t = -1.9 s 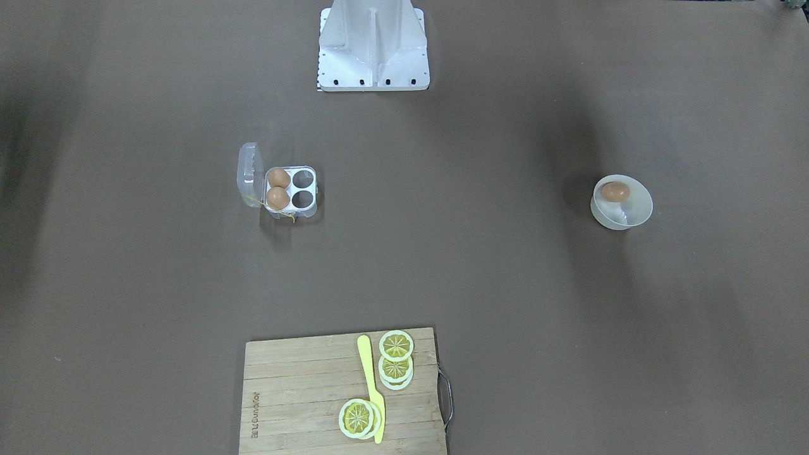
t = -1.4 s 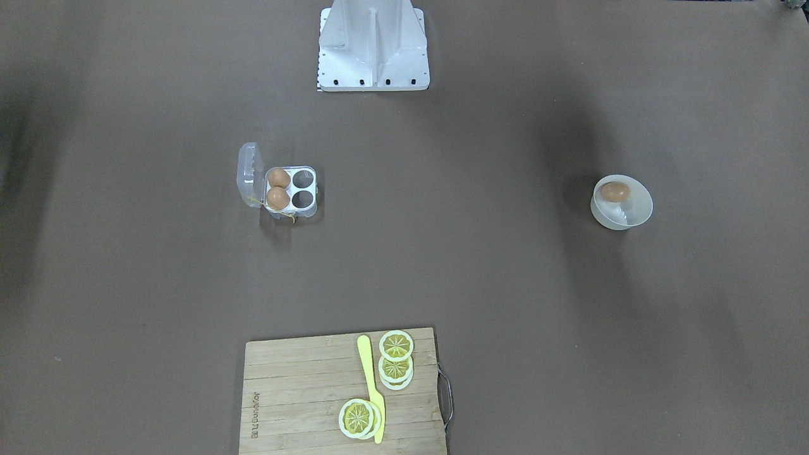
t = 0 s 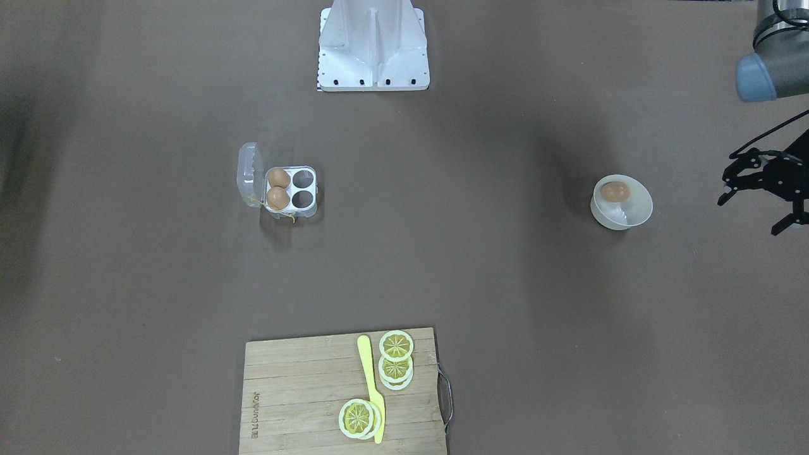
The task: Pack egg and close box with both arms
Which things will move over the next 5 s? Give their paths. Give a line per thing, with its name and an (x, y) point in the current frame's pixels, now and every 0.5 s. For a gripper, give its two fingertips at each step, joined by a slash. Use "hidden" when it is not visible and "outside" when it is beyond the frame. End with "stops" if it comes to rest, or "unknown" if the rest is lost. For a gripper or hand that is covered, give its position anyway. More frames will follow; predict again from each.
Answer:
robot's left gripper: (769, 233)/(719, 206) (750, 236)/(701, 208) (718, 239)/(673, 210) (676, 235)/(638, 204) (651, 227)/(618, 197) (646, 223)/(618, 197) (647, 217)/(620, 191) (645, 212)/(619, 185) (636, 210)/(611, 183) (633, 214)/(609, 187) (631, 215)/(609, 191)

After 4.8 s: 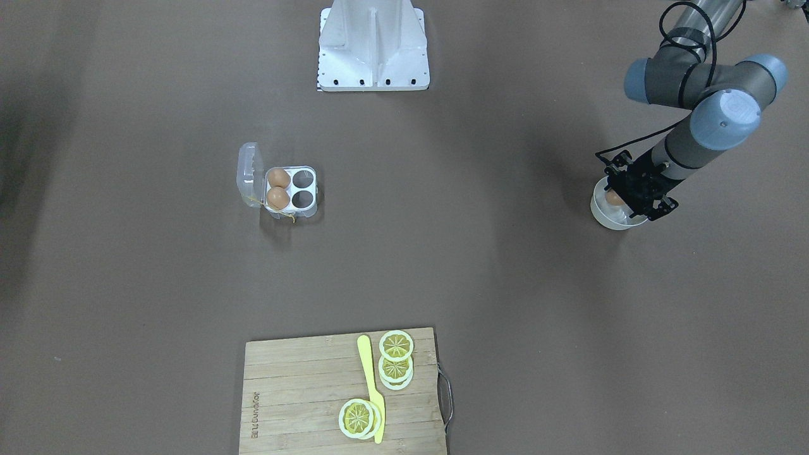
brown egg: (616, 196) (618, 199) (620, 200) (612, 191) (599, 183) (556, 180) (506, 178) (434, 178) (364, 177) (338, 171) (312, 165)
robot's left gripper: (632, 216)/(608, 190) (632, 213)/(611, 191) (632, 212)/(614, 193) (624, 207)/(609, 191) (611, 193)/(597, 176) (578, 196)/(562, 179) (514, 183)/(496, 166) (442, 180)/(424, 163) (371, 185)/(353, 170) (321, 177)/(302, 162) (306, 170)/(288, 155)

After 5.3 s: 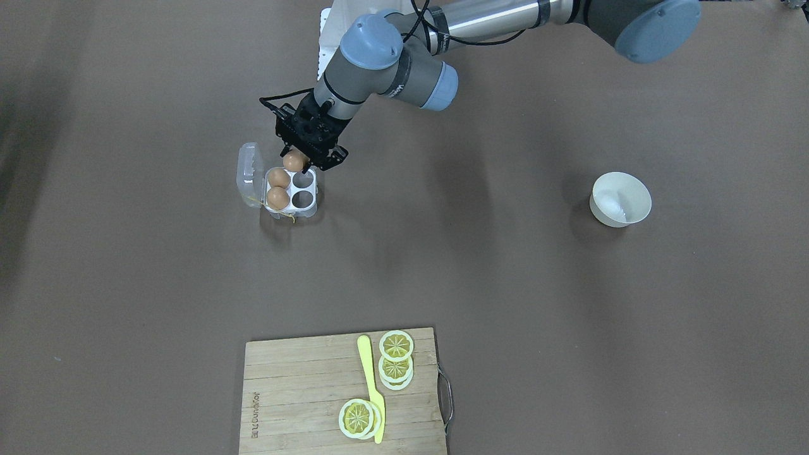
brown egg: (295, 161) (294, 168) (292, 176) (294, 183) (299, 190) (301, 194) stops
robot's left gripper: (302, 172)/(284, 158) (296, 180)/(277, 165) (299, 187)/(280, 173) (303, 194)/(285, 181) (303, 195)/(284, 181) (314, 196)/(278, 169) (346, 204)/(308, 174) (439, 242)/(401, 209) (559, 263)/(520, 230) (684, 259)/(642, 228) (792, 252)/(744, 225)

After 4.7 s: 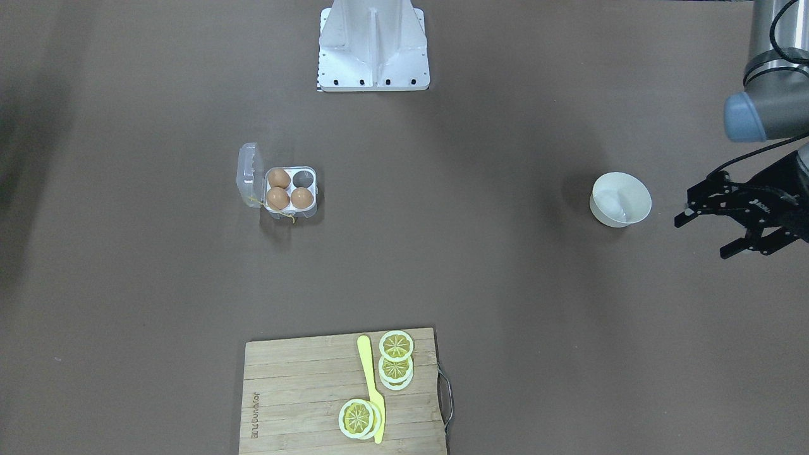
robot's left gripper: (717, 255)/(674, 226) outside/(774, 223) outside outside outside outside outside outside outside stops
robot's right gripper: outside outside outside (70, 210)/(63, 216) (158, 208)/(157, 209) (206, 203)/(206, 203) (240, 190)/(240, 190) (254, 182)/(254, 182) (267, 178)/(265, 179) (230, 202)/(217, 208) (144, 234)/(103, 246)

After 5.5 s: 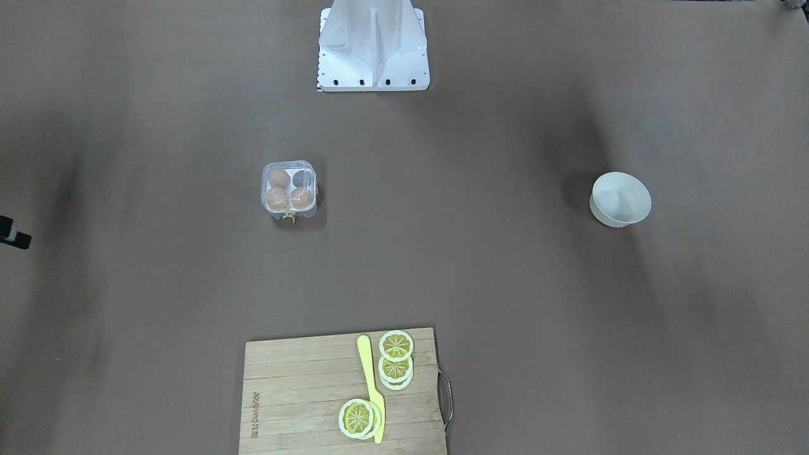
robot's right gripper: (15, 245)/outside outside outside outside outside outside outside outside stops

